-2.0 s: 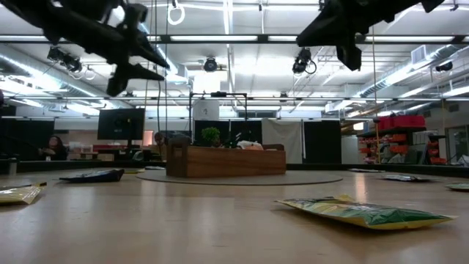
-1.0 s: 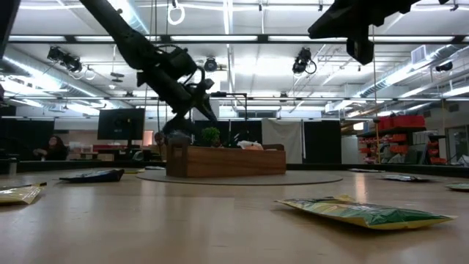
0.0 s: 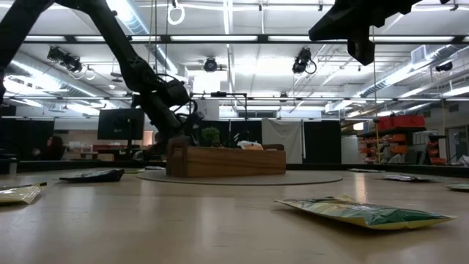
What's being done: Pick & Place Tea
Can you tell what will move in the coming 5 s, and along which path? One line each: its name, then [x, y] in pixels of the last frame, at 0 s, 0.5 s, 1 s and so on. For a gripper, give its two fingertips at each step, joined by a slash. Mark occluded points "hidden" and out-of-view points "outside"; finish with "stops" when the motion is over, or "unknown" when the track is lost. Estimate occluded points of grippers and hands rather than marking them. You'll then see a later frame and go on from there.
wooden tea caddy: [226, 159] [226, 159] [229, 159] [231, 160] [233, 160] [233, 160] [233, 160] [236, 160] stops
round brown mat: [240, 177] [240, 177] [244, 177] [248, 178] [250, 178] [250, 178] [250, 178] [254, 179] [258, 179] stops
robot's left gripper: [187, 165]/[202, 155] [188, 165]/[201, 155] [188, 166]/[202, 155] [197, 163]/[207, 152] [201, 162]/[212, 154] [199, 165]/[210, 157] [200, 166]/[211, 158] [202, 170]/[214, 162] [208, 170]/[220, 162] [216, 165]/[216, 165] [221, 147]/[221, 147]
robot's right gripper: [309, 34]/[310, 38] [310, 37]/[311, 41] [311, 39]/[312, 43] [312, 43]/[313, 47] [313, 45]/[314, 49] [313, 45]/[314, 49] [313, 45]/[314, 49] [312, 46]/[313, 50] [314, 50]/[316, 54] [319, 59]/[321, 63] [317, 56]/[318, 59]

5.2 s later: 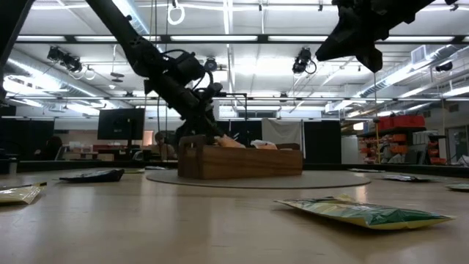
orange tea packet: [229, 144] [243, 104] [252, 83] [257, 76] [262, 69] [264, 65] [282, 61] [288, 70] [286, 87] [277, 109] [277, 125]
robot's left gripper: [224, 135]/[224, 135] [235, 93]/[235, 93] [244, 71]/[244, 71] [250, 60]/[250, 60] [250, 60]/[250, 60] [252, 58]/[252, 57] [242, 33]/[243, 28] [200, 25]/[200, 20] [167, 32]/[167, 27] [144, 37]/[145, 33] [142, 37]/[143, 32]
robot's right gripper: [315, 56]/[316, 59] [303, 50]/[304, 56] [296, 45]/[300, 62] [283, 38]/[285, 56] [273, 45]/[275, 62] [273, 53]/[273, 54] [290, 47]/[290, 47] [296, 56]/[296, 56] [289, 72]/[289, 72] [281, 97]/[281, 97] [282, 114]/[282, 114]

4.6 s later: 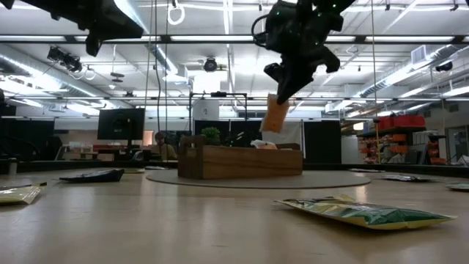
orange tea packet: [275, 114] [277, 128] [274, 139] [276, 134] [281, 139] [278, 148] [273, 143] [270, 150] stops
robot's right gripper: [280, 104]/[280, 104] [282, 114]/[282, 114] [284, 128]/[284, 128] [281, 120]/[281, 120] [284, 125]/[284, 125] [277, 134]/[277, 134] [271, 132]/[268, 132] [267, 126]/[260, 126] [269, 81]/[264, 93] [332, 60]/[319, 84] [304, 6]/[294, 38]

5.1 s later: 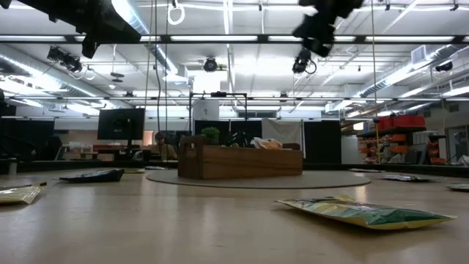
orange tea packet: hidden hidden hidden hidden hidden hidden hidden hidden [462, 136] [427, 124] [375, 114]
robot's right gripper: [303, 5]/[297, 35] [427, 16]/[415, 58] outside outside outside outside outside outside outside [421, 96]/[421, 96] [367, 86]/[367, 86]

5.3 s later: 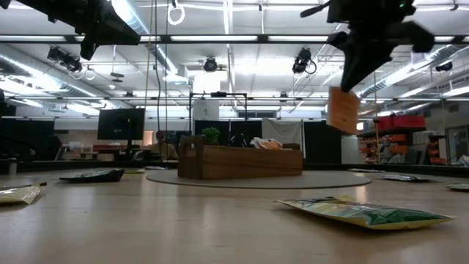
orange tea packet: [343, 111] [307, 103] [289, 102] [281, 122] [282, 139] [281, 146] stops
robot's right gripper: [342, 91]/[342, 91] [309, 86]/[309, 86] [293, 87]/[293, 87] [282, 107]/[282, 107] [282, 124]/[282, 124] [280, 130]/[280, 130] [278, 118]/[276, 116] [282, 82]/[283, 82] [315, 62]/[314, 75] [406, 54]/[391, 72] outside/[443, 91]

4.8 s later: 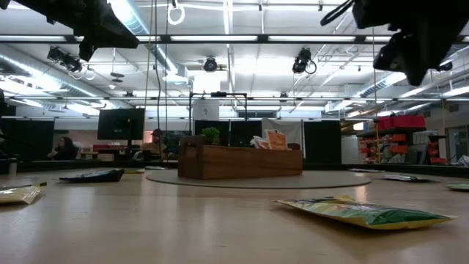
robot's right gripper: [435, 66]/[418, 83] outside outside outside outside outside outside outside outside outside outside

